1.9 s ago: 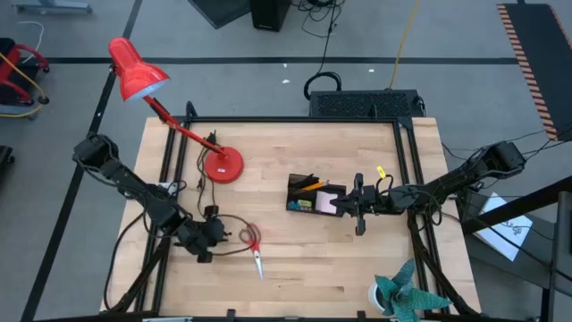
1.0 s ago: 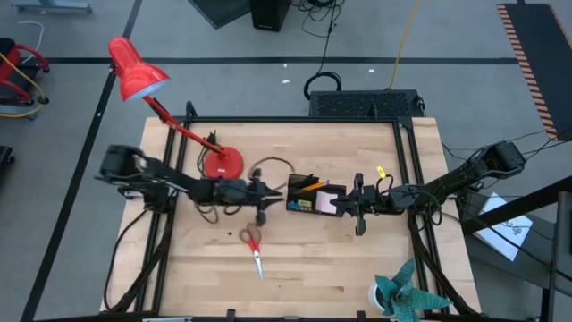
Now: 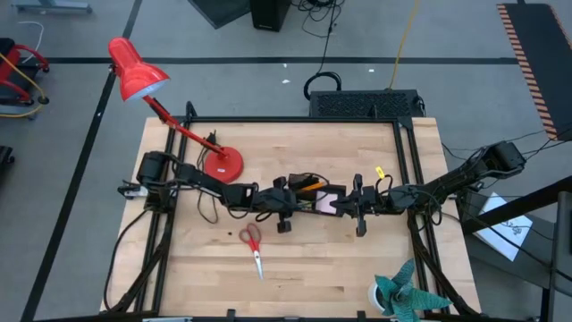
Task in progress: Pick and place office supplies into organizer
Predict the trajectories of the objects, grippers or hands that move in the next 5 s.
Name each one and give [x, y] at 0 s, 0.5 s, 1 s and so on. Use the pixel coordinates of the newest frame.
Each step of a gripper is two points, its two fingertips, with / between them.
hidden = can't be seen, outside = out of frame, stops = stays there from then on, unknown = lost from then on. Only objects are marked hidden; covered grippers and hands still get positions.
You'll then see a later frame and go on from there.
robot's left gripper: [302, 202]/[302, 208] [300, 203]/[301, 208] [298, 195]/[301, 208] [301, 215]/[301, 226] [304, 222]/[307, 230] [301, 218]/[306, 228] [304, 223]/[306, 231] [305, 223]/[306, 229] [303, 223]/[304, 228] [304, 223]/[305, 229] [308, 226]/[308, 232]

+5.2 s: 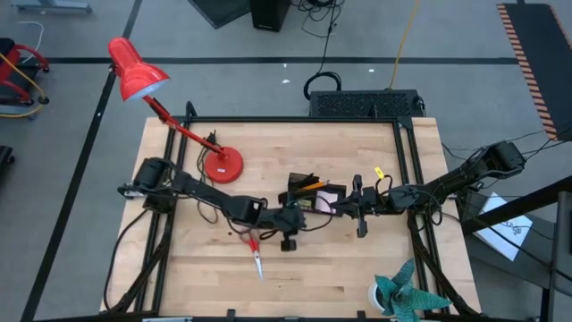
robot's left gripper: [307, 219]/[308, 225] [299, 201]/[300, 206] [299, 200]/[300, 205] [301, 202]/[302, 208] [297, 181]/[299, 186] [294, 174]/[296, 179] [295, 183]/[296, 188] [295, 188]/[296, 194] [269, 226]/[267, 232] [256, 219]/[256, 224] [249, 223]/[250, 229]
robot's right gripper: [330, 205]/[330, 205] [330, 204]/[330, 204] [330, 205]/[330, 204] [330, 205]/[330, 204] [330, 205]/[330, 205] [330, 205]/[330, 205] [330, 205]/[330, 205] [330, 206]/[330, 205] [330, 206]/[330, 206] [328, 221]/[328, 220] [312, 227]/[312, 225]

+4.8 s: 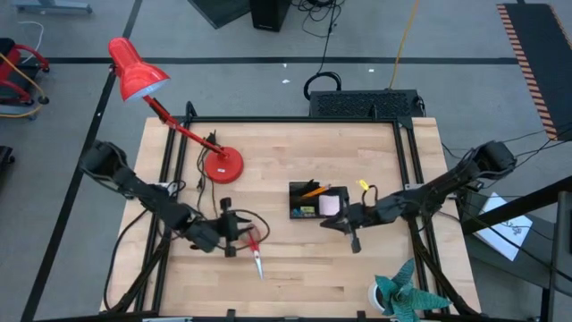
red-handled scissors: [254, 247] [256, 253] [258, 259] [260, 264] [261, 263] [267, 248] stops
robot's left gripper: [254, 221]/[254, 227] [240, 222]/[242, 227] [246, 229]/[248, 234] [246, 255]/[246, 261] [263, 278]/[262, 283] [281, 254]/[281, 260] [267, 256]/[266, 263] [251, 211]/[251, 216] [237, 209]/[237, 210] stops
robot's right gripper: [321, 224]/[321, 224] [303, 229]/[303, 221] [305, 238]/[303, 230] [305, 238]/[303, 230] [304, 237]/[302, 229] [305, 237]/[303, 229] [305, 235]/[303, 227] [305, 237]/[303, 228] [291, 237]/[290, 228] [269, 254]/[267, 238] [266, 251]/[265, 237]

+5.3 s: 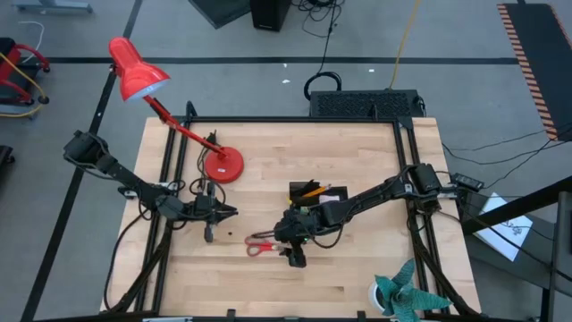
red-handled scissors: [267, 247] [267, 247] [266, 248] [262, 250] [274, 218] stops
robot's left gripper: [238, 210]/[238, 213] [238, 210]/[238, 213] [238, 210]/[238, 213] [238, 210]/[238, 213] [238, 210]/[238, 213] [239, 216]/[239, 218] [252, 207]/[252, 210] [262, 210]/[261, 213] [274, 204]/[272, 206] [271, 198]/[266, 204] [273, 197]/[265, 206]
robot's right gripper: [279, 253]/[278, 240] [277, 257]/[278, 244] [282, 251]/[282, 241] [276, 245]/[276, 241] [268, 241]/[268, 240] [268, 242]/[268, 240] [271, 234]/[271, 234] [301, 226]/[301, 226] [306, 225]/[306, 225] stops

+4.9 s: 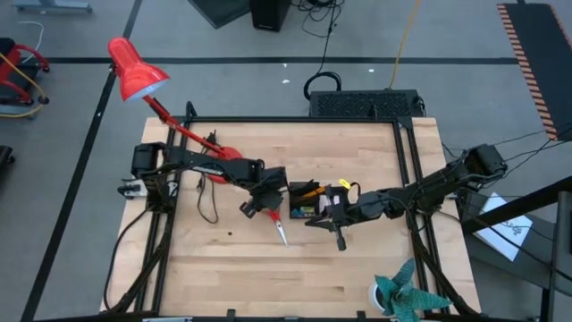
red-handled scissors: [274, 216] [274, 216] [275, 217] [276, 218] [277, 220] [281, 218] [291, 211] [297, 205] stops
robot's left gripper: [275, 196]/[267, 205] [272, 200]/[266, 206] [267, 205]/[265, 206] [269, 196]/[268, 197] [263, 192]/[262, 194] [272, 198]/[271, 200] [283, 192]/[282, 193] [295, 189]/[294, 189] stops
robot's right gripper: [305, 223]/[305, 223] [305, 223]/[305, 223] [305, 224]/[305, 224] [306, 224]/[306, 223] [306, 227]/[304, 215] [305, 226]/[304, 210] [303, 222]/[303, 208] [301, 215]/[302, 201] [299, 212]/[297, 200] [300, 219]/[299, 206] [301, 214]/[302, 207]

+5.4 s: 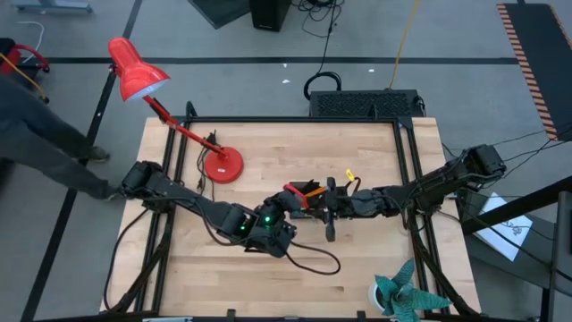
red-handled scissors: [301, 199] [301, 202] [303, 206] [299, 198] [298, 189] [299, 186] [299, 186] [296, 187] [296, 185] [297, 188] [299, 191]
robot's left gripper: [297, 188]/[295, 188] [300, 185]/[294, 190] [301, 200]/[295, 205] [301, 196]/[297, 203] [305, 180]/[301, 189] [304, 170]/[297, 184] [305, 178]/[296, 192] [301, 183]/[297, 188] [300, 188]/[295, 192] [300, 195]/[299, 195] [299, 196]/[299, 196]
robot's right gripper: [301, 210]/[302, 208] [301, 213]/[301, 211] [301, 215]/[301, 213] [300, 209]/[300, 207] [298, 199]/[298, 197] [297, 195]/[297, 193] [297, 196]/[297, 195] [298, 201]/[298, 200] [298, 203]/[298, 200] [298, 204]/[297, 197] [298, 194]/[298, 192]

